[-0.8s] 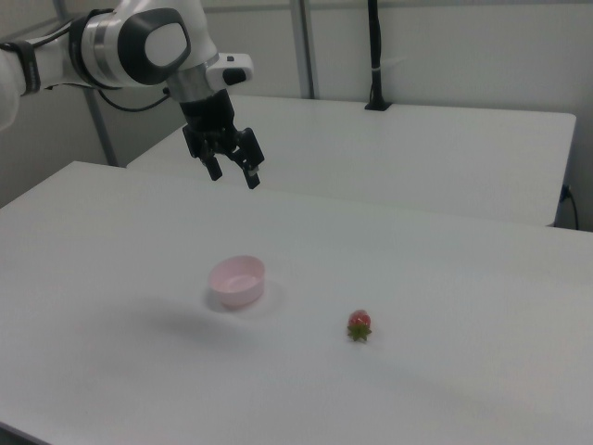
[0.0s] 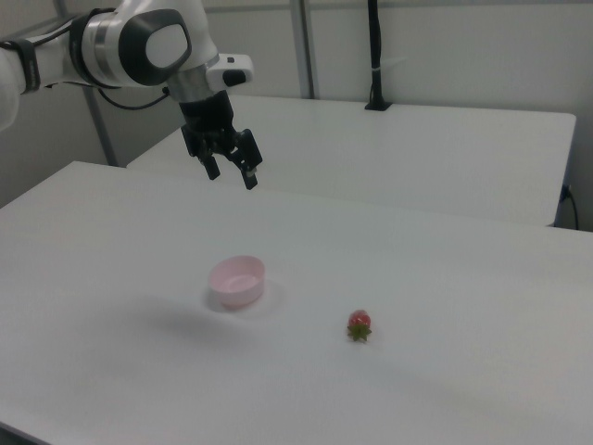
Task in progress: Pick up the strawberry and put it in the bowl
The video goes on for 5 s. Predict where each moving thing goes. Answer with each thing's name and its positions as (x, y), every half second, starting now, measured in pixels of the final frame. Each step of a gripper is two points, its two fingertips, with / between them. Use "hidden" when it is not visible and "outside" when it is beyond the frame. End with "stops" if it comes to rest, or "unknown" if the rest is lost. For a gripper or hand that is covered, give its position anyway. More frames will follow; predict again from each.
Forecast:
red strawberry: (359, 325) (359, 325) (359, 325) (359, 325) (359, 325) (359, 325) (360, 326) (343, 303) (314, 264) (289, 249) (268, 266)
gripper: (252, 187)/(218, 179) (249, 190)/(214, 182) (246, 222)/(208, 216) (252, 242)/(216, 235) (303, 241)/(263, 239) (383, 295)/(340, 296) (393, 313)/(351, 316) (378, 328)/(357, 331) (365, 304)/(344, 305) (269, 229)/(249, 229) (238, 263)/(219, 262)

